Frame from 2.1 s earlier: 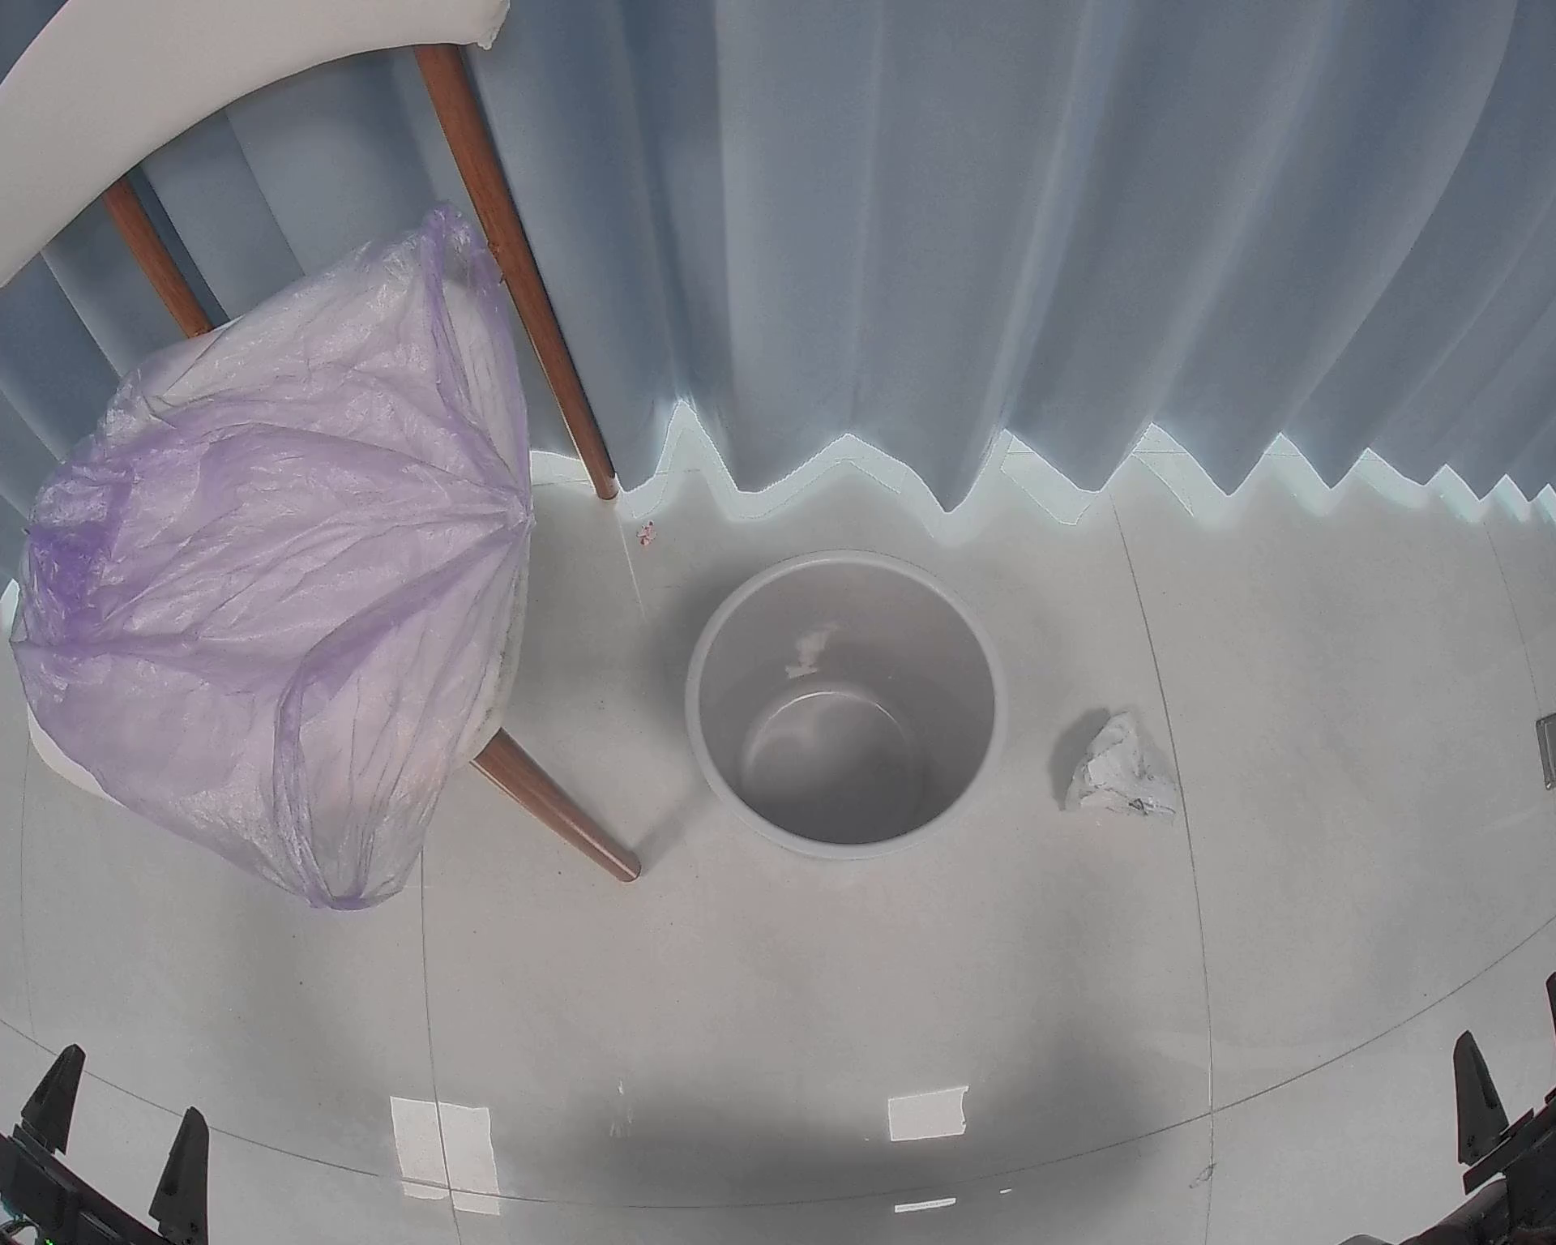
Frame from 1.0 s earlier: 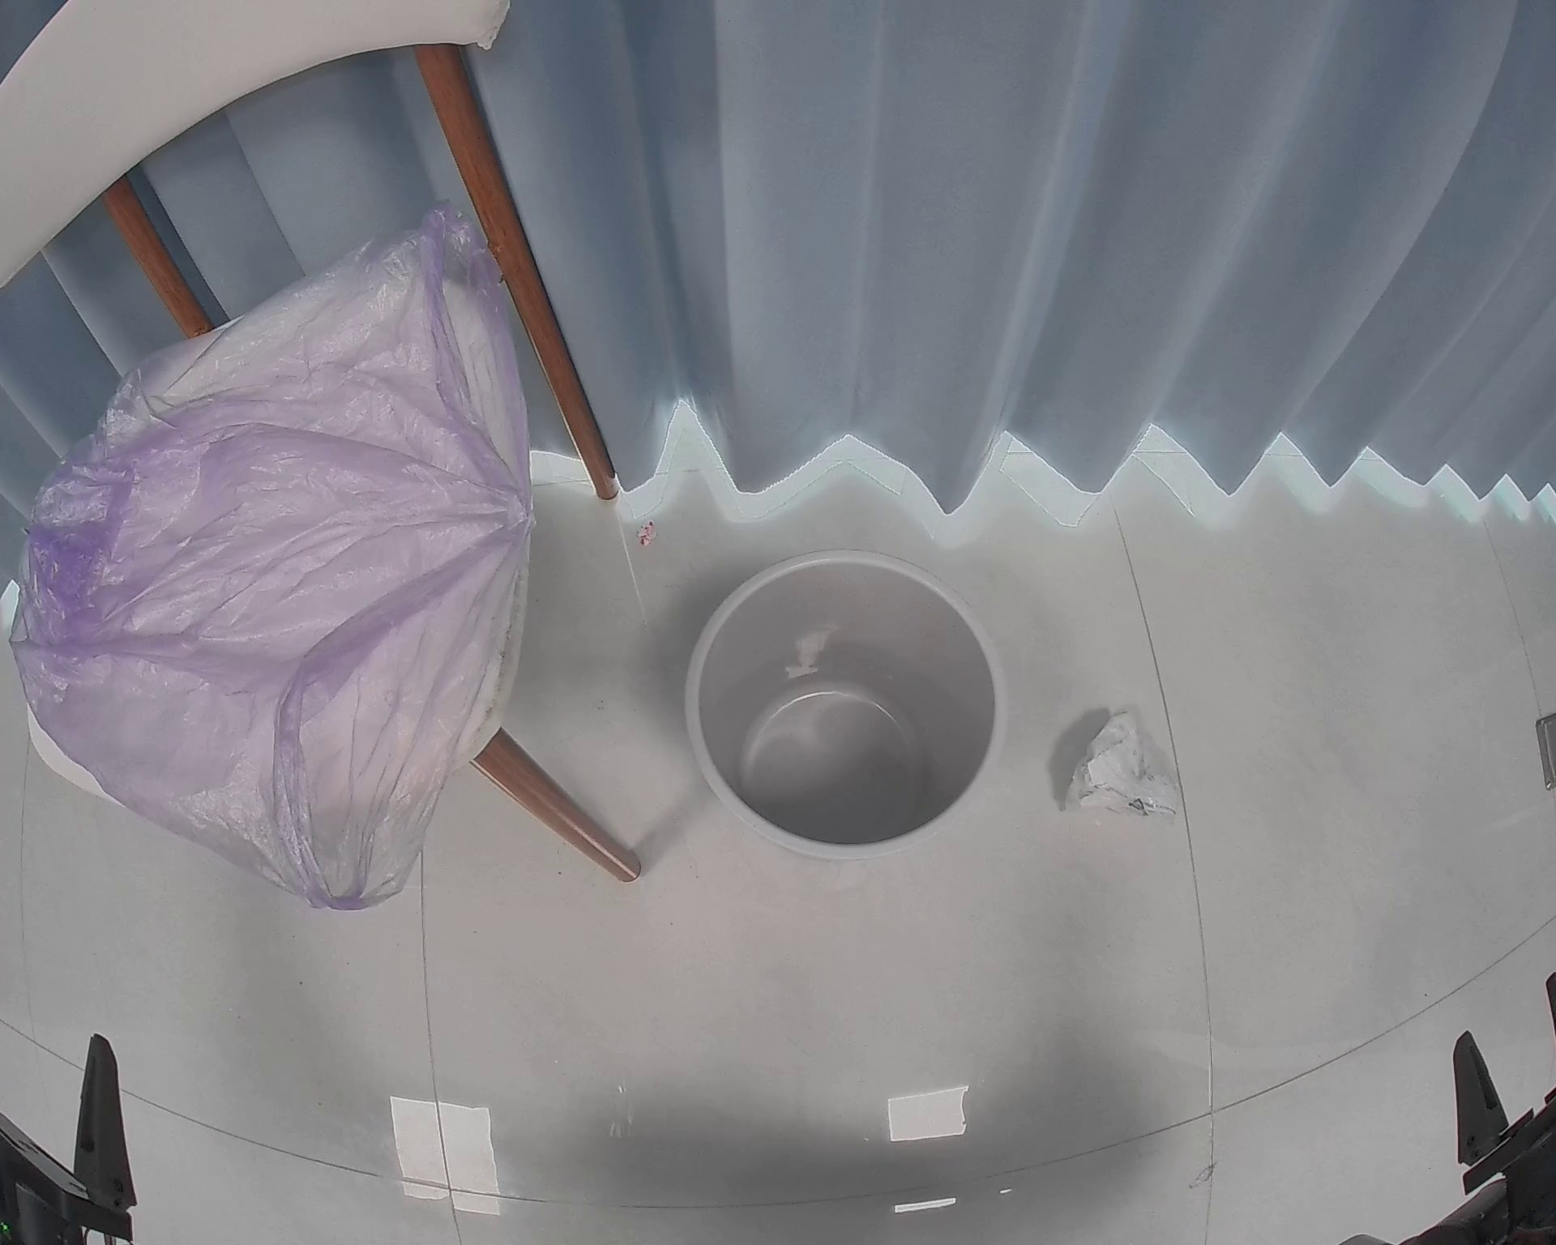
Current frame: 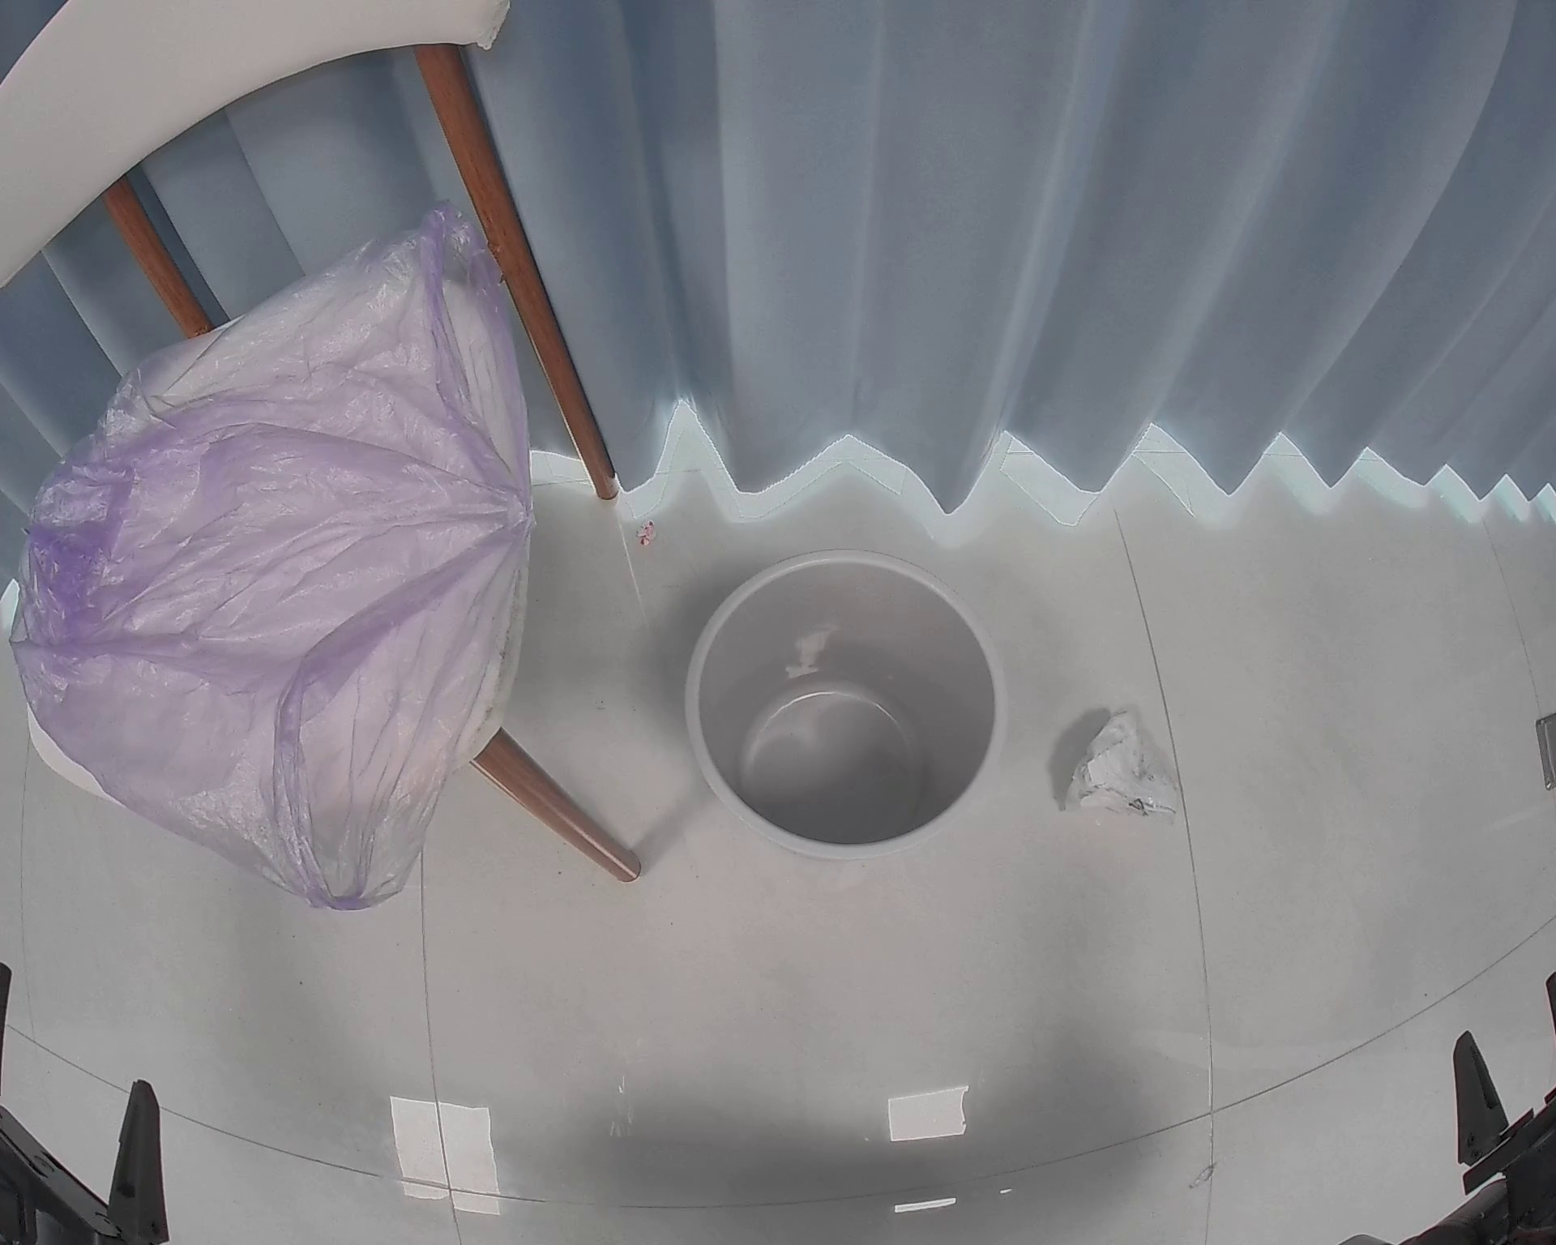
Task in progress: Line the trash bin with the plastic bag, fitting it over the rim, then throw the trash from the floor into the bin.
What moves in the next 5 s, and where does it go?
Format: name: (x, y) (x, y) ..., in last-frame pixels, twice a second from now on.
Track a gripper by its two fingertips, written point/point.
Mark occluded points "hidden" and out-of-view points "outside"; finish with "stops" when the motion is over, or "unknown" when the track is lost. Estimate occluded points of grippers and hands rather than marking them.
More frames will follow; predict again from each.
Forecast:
robot's left gripper: (6, 970)/(142, 1084) outside/(106, 1056) outside/(71, 958) outside/(101, 844) (92, 622)/(219, 826) (226, 515)/(354, 731) (377, 535)/(521, 728) (400, 426)/(581, 581) (430, 441)/(583, 589) (384, 466)/(524, 600) (380, 478)/(513, 607)

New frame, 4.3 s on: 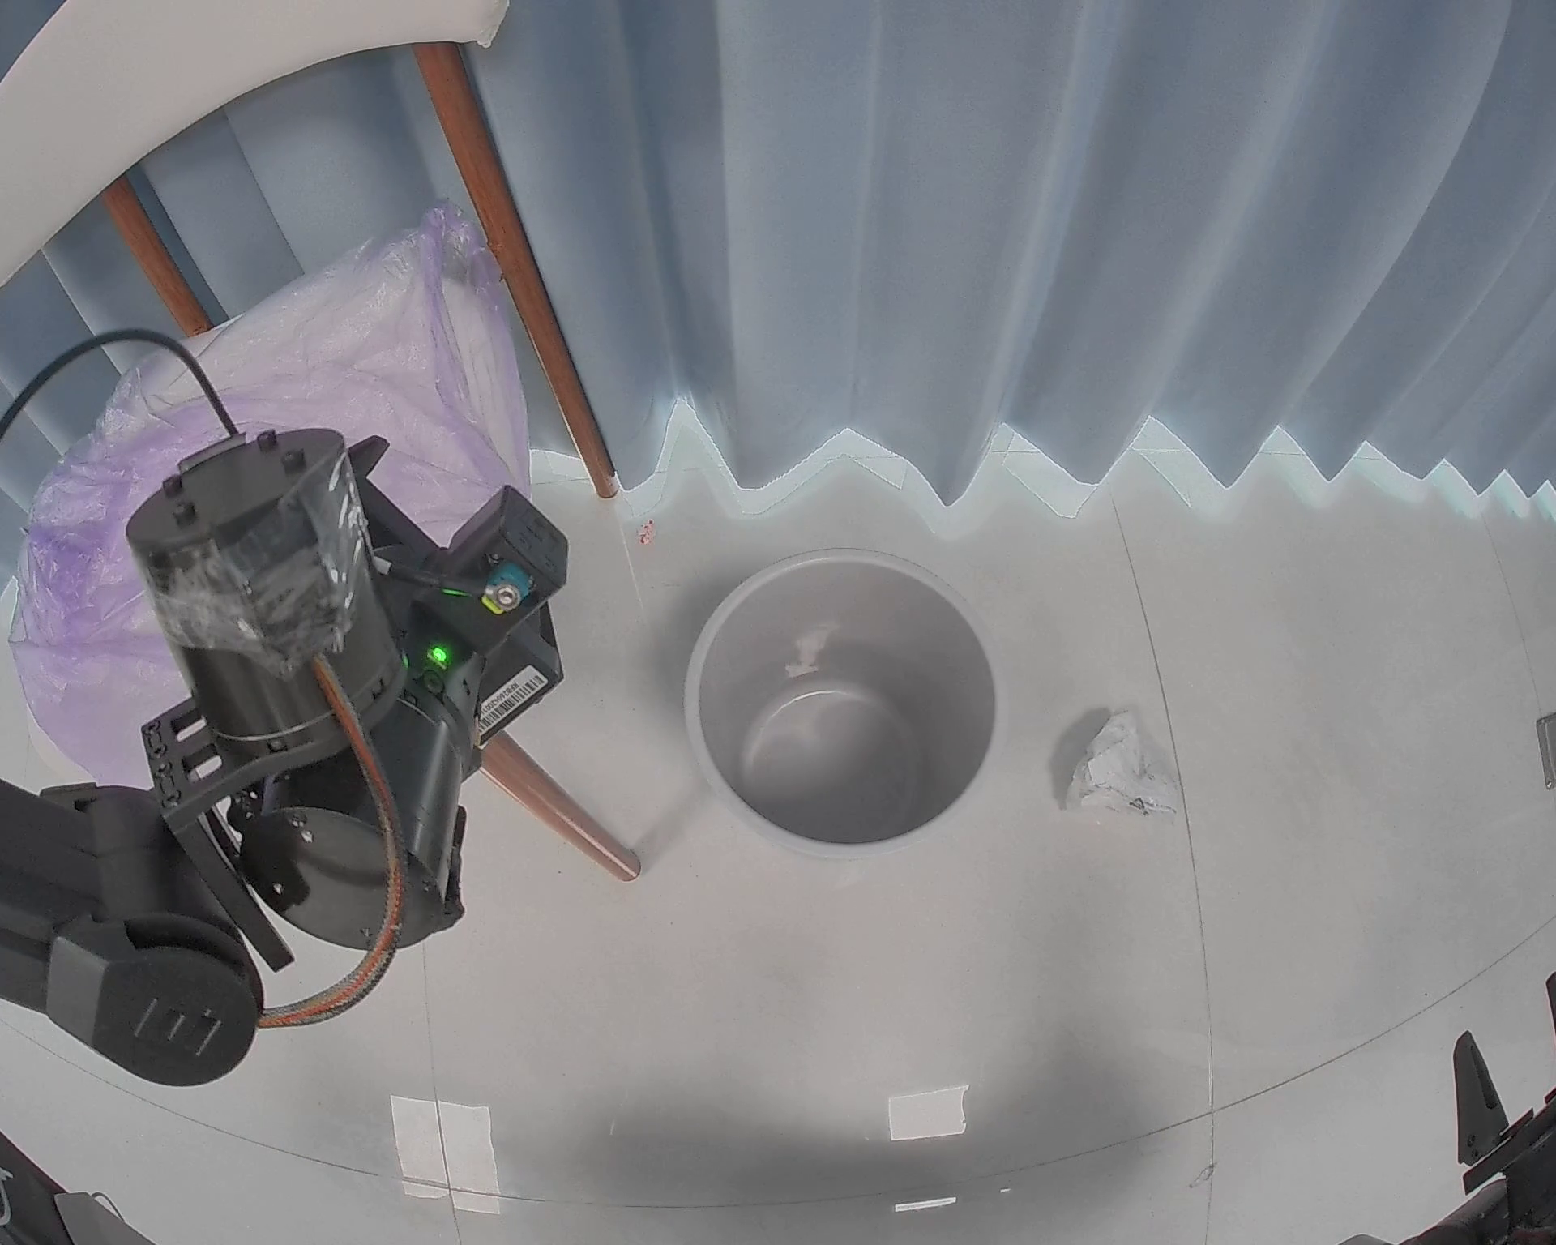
purple plastic bag: (302, 562) (303, 564) (305, 565) (311, 563) (333, 559) (376, 574) (363, 599) (354, 615) (362, 594) (401, 607) (440, 619)
robot's left gripper: (382, 456)/(525, 591) (390, 477)/(525, 609) (433, 546)/(458, 570) (487, 580)/(494, 587) (519, 541)/(528, 546) (592, 572)/(601, 579) (509, 548)/(515, 552) (500, 609)/(506, 612) (511, 523)/(516, 526) (595, 544)/(601, 546) (637, 547)/(644, 549)

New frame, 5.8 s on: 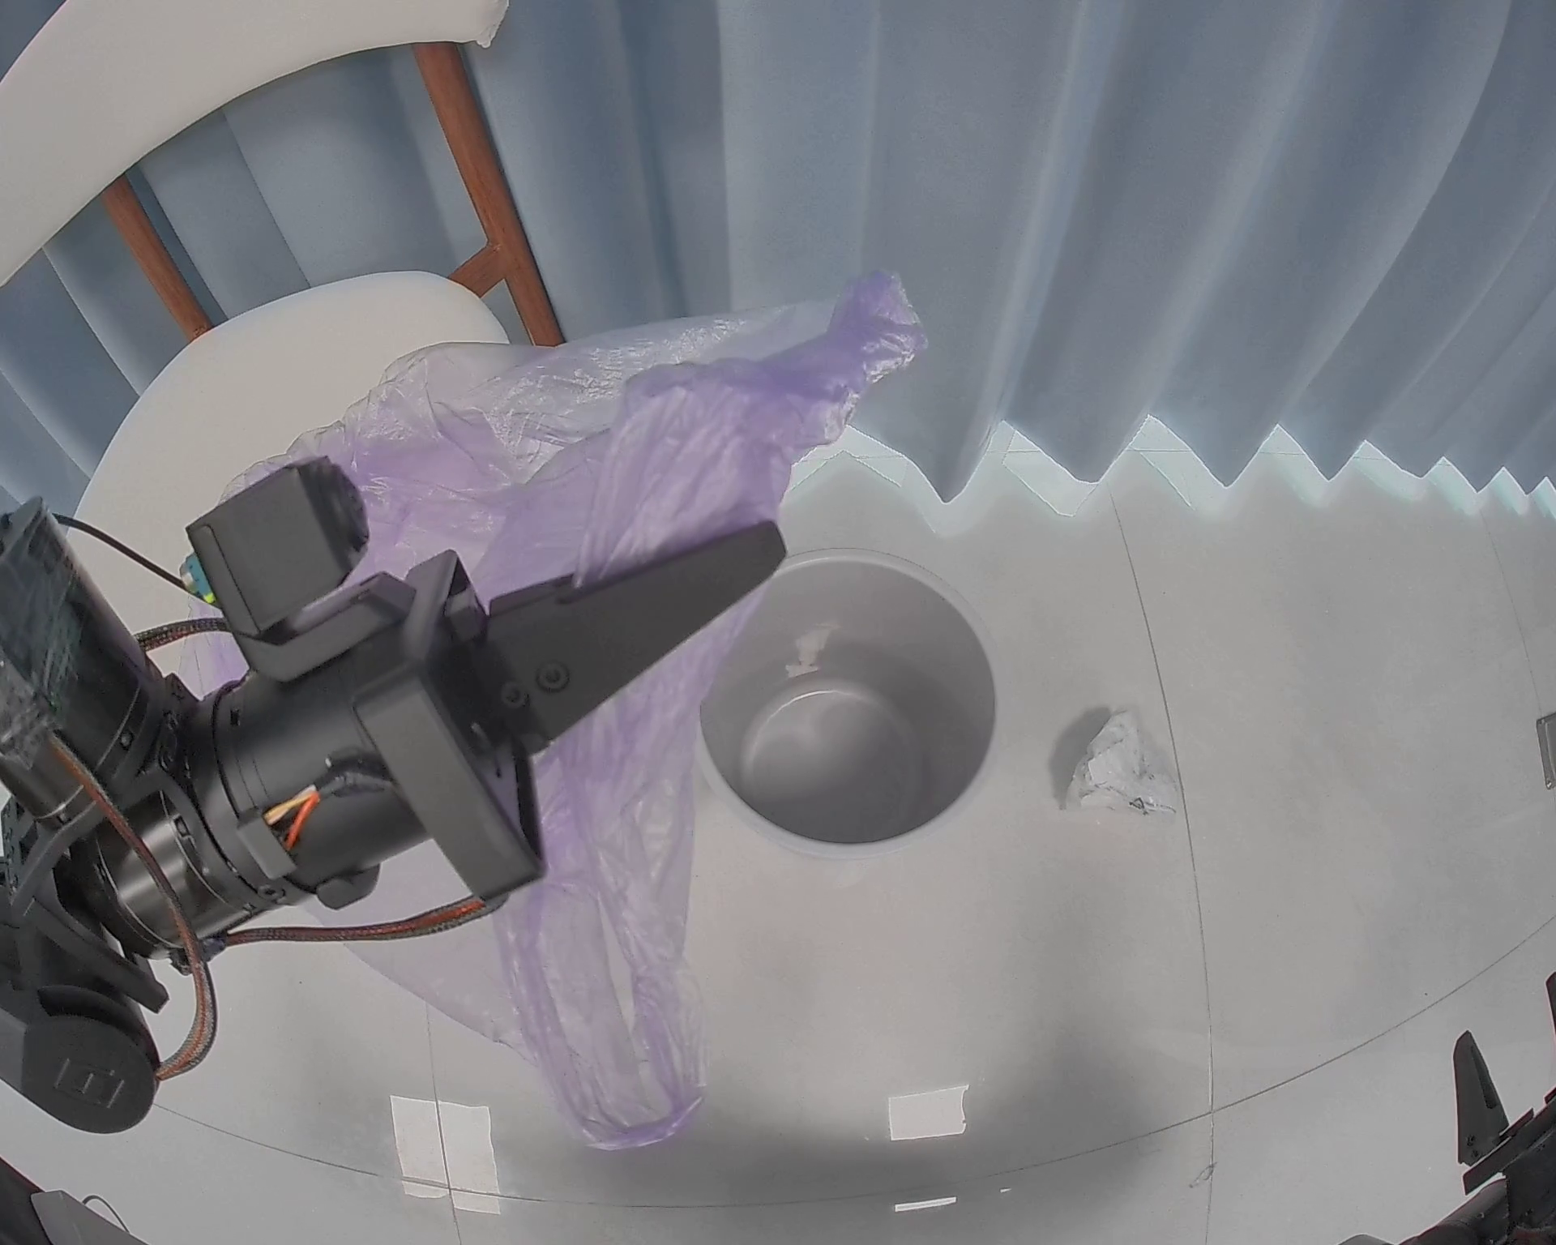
purple plastic bag: (528, 661) (572, 674) (620, 698) (679, 743) (762, 772) (867, 776) (972, 779) (968, 745) (878, 683) (759, 631) (757, 670)
robot's left gripper: (761, 534)/(767, 537) (829, 608)/(836, 612) (897, 667)/(905, 674) (987, 771)/(995, 781) (1159, 765)/(1168, 779) (1272, 571)/(1282, 580) (1360, 621)/(1370, 629) (1197, 542)/(1205, 548) (864, 497)/(868, 500) (707, 399)/(710, 400) (715, 486)/(719, 488)

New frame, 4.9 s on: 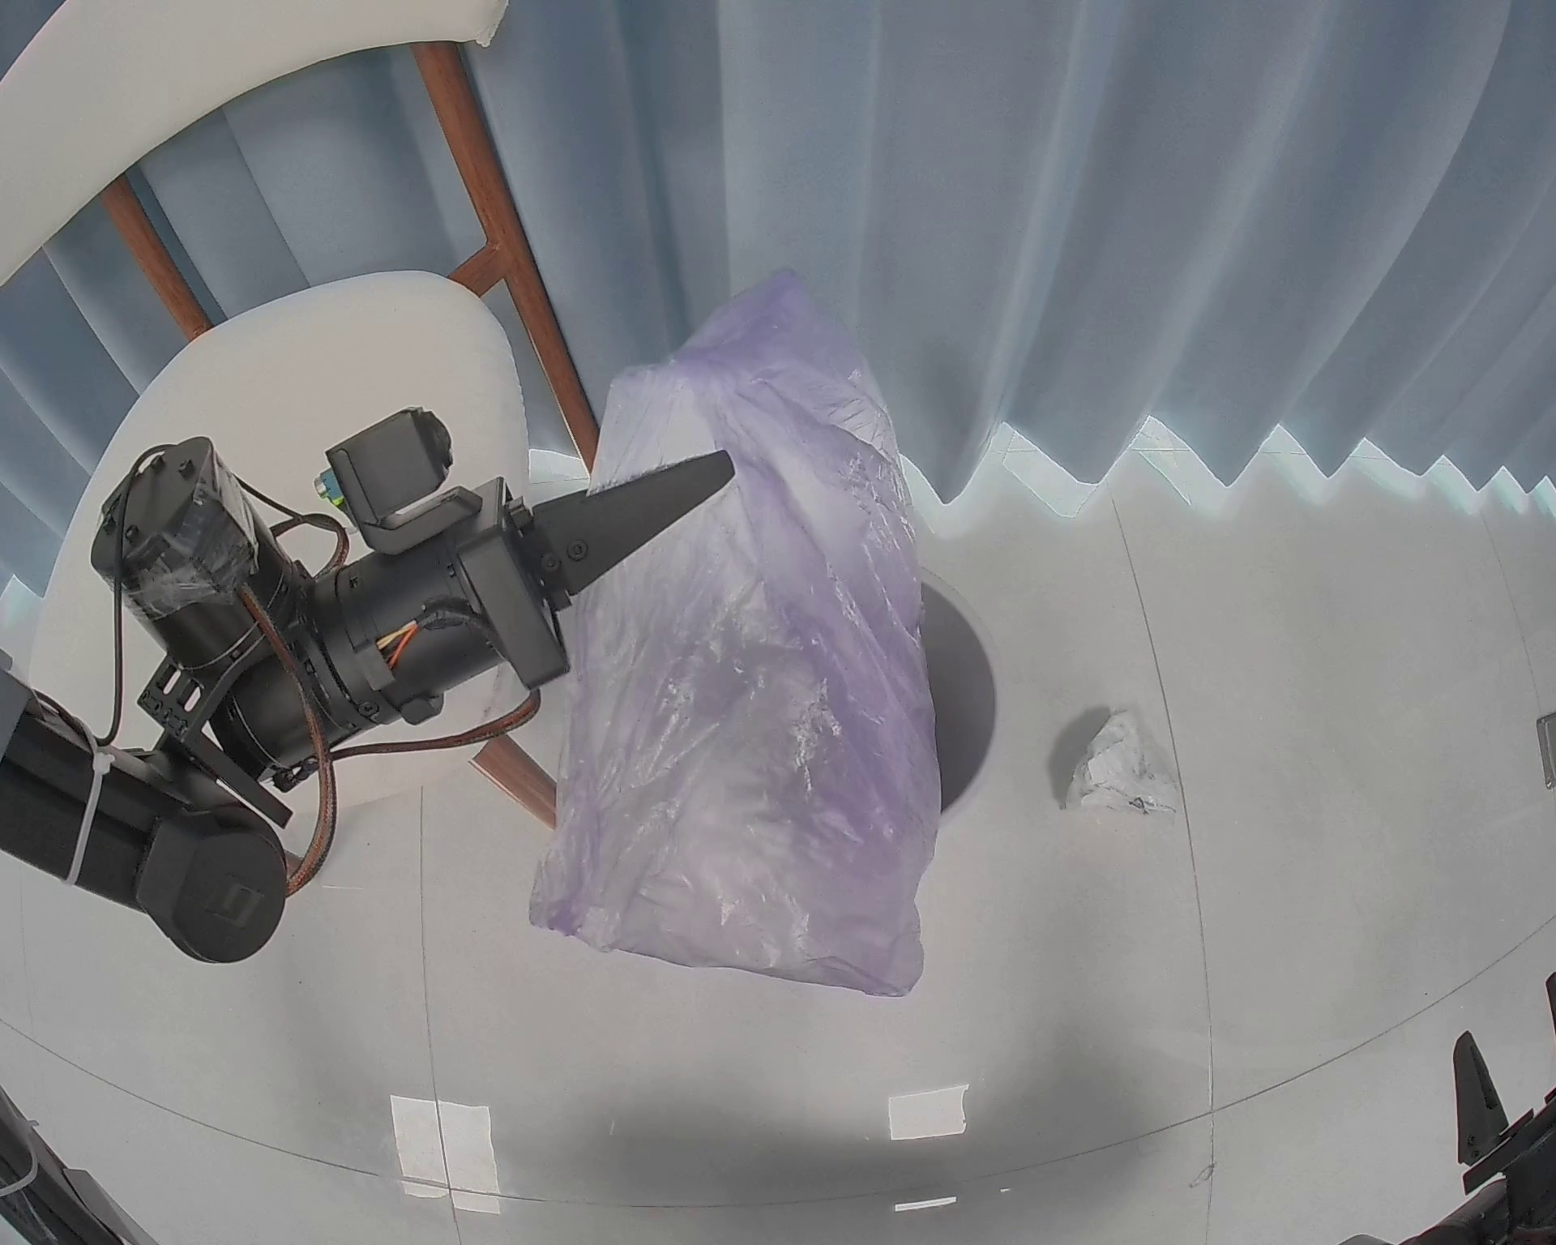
purple plastic bag: (749, 666) (788, 686) (790, 681) (768, 725) (726, 699) (712, 663) (706, 630) (700, 596) (742, 639) (757, 663) (753, 669)
robot's left gripper: (715, 469)/(718, 471) (726, 554)/(730, 556) (685, 546)/(691, 546) (648, 641)/(654, 642) (572, 612)/(578, 614) (518, 399)/(524, 399) (560, 359)/(567, 359) (737, 505)/(745, 508) (772, 511)/(780, 514) (771, 533)/(780, 536) (776, 539)/(785, 542)

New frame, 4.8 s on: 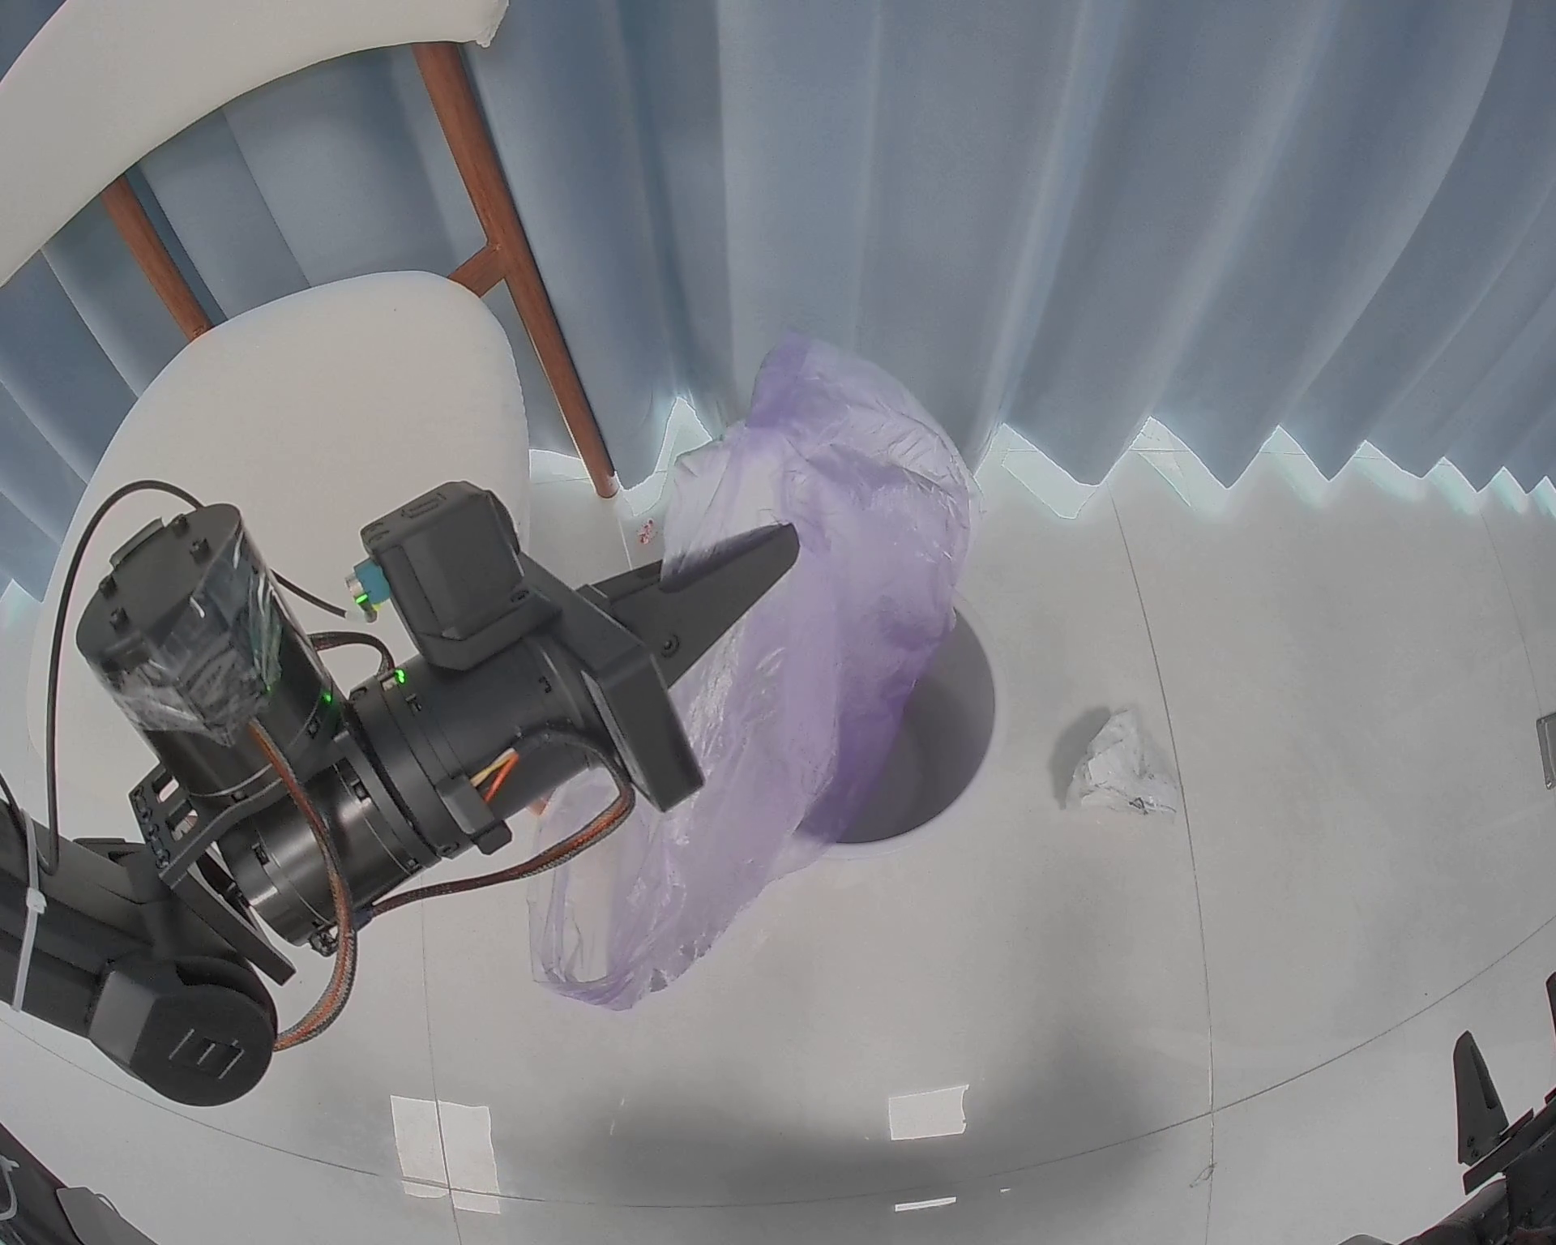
robot's left gripper: (777, 538)/(786, 541) (776, 533)/(784, 536) (781, 532)/(790, 535) (783, 538)/(792, 541) (777, 530)/(786, 533) (781, 539)/(790, 542) (795, 545)/(803, 548) (797, 544)/(806, 547) (800, 541)/(808, 544) (805, 532)/(813, 535) (801, 510)/(809, 512)
robot's right gripper: (1466, 1040)/(1549, 987) (1465, 1040)/(1549, 987) (1458, 1049)/(1544, 986) outside (1404, 1012)/(1404, 1007) (1246, 1064)/(1260, 1053) (1021, 1063)/(1081, 1047) (887, 1111)/(959, 1083) (817, 1133)/(895, 1102) (675, 1107)/(751, 1080) (703, 933)/(708, 933)

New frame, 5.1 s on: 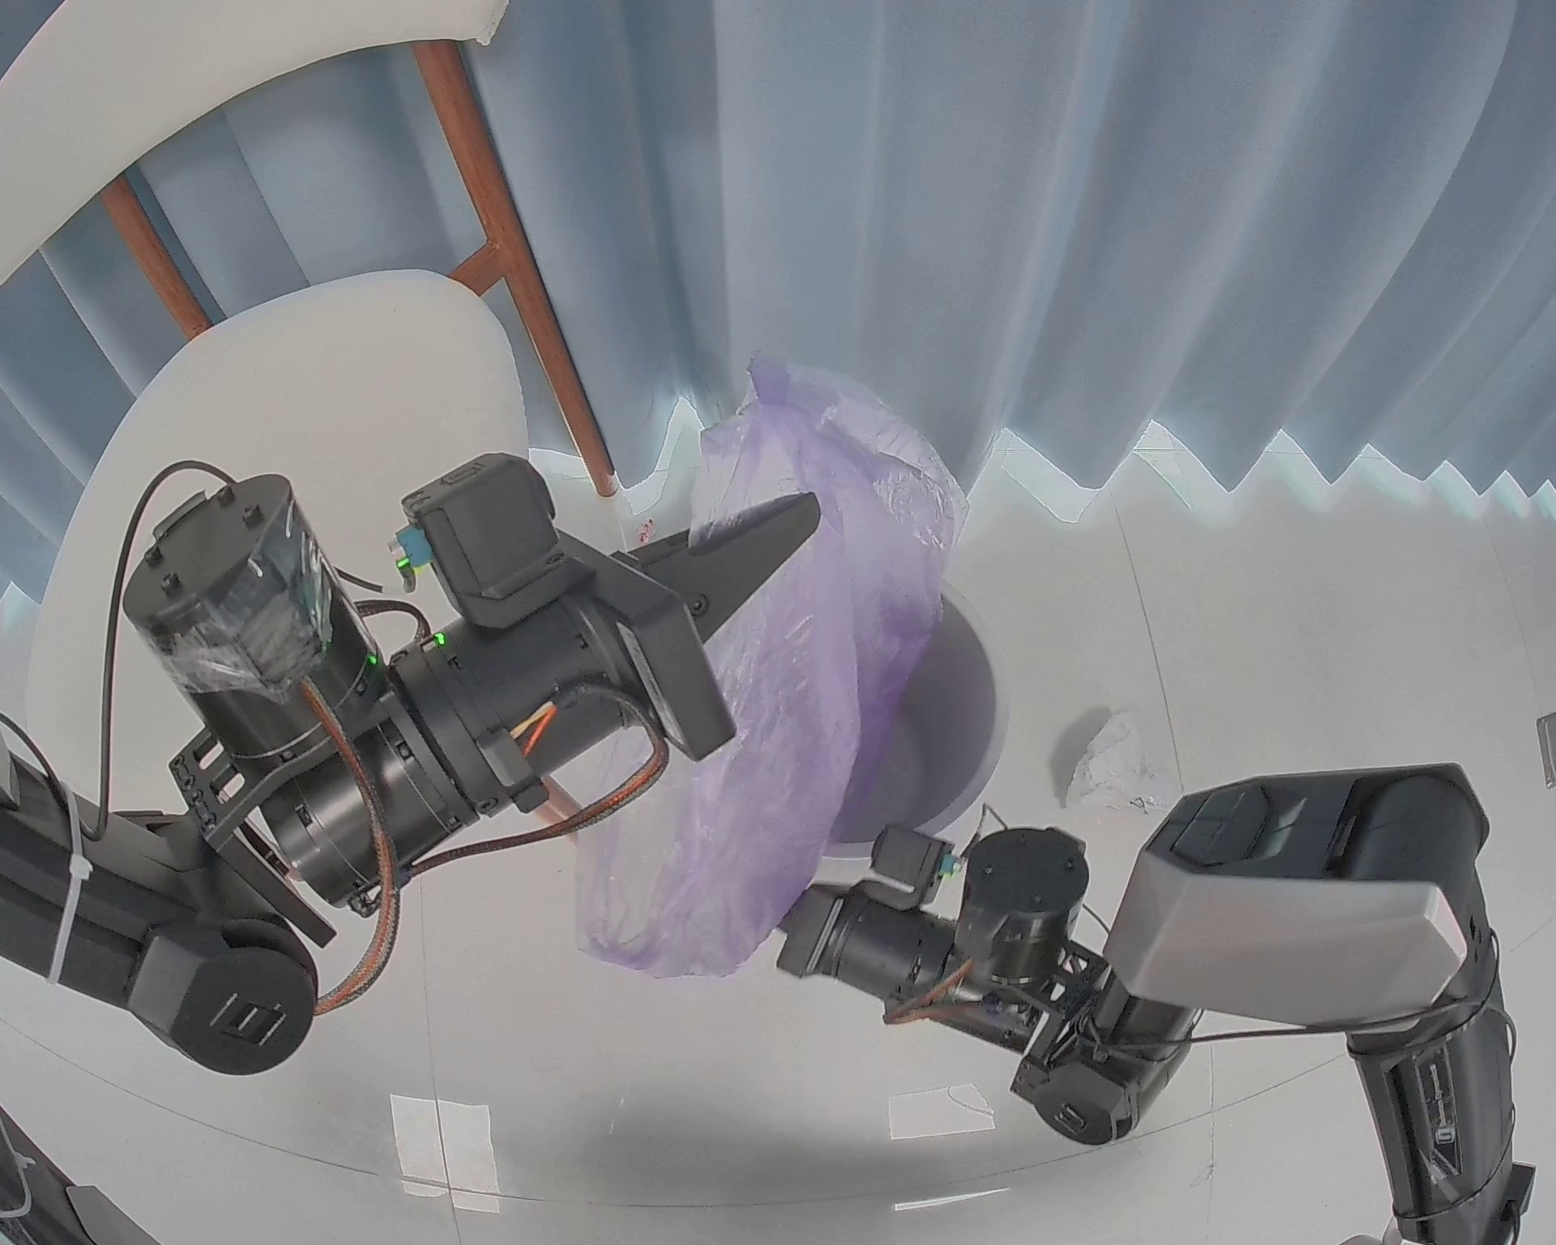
purple plastic bag: (768, 664) (772, 636) (788, 641) (802, 661) (812, 684) (820, 710) (820, 732) (782, 750) (783, 769) (809, 767) (834, 781)
robot's left gripper: (797, 505)/(805, 507) (768, 501)/(776, 503) (758, 521)/(765, 523) (760, 551)/(767, 553) (756, 578)/(763, 580) (797, 561)/(805, 564) (828, 615)/(836, 619) (808, 584)/(816, 587) (811, 602)/(819, 605) (834, 592)/(842, 594) (868, 714)/(876, 718)
robot's right gripper: (726, 868)/(731, 869) (798, 737)/(802, 739) (779, 829)/(784, 830) (902, 1025)/(906, 1024) (1068, 862)/(1072, 861) (1096, 752)/(1101, 752) (1058, 664)/(1062, 664) (869, 775)/(874, 774) (910, 817)/(915, 815) (1043, 829)/(1047, 827) (1014, 823)/(1018, 823)

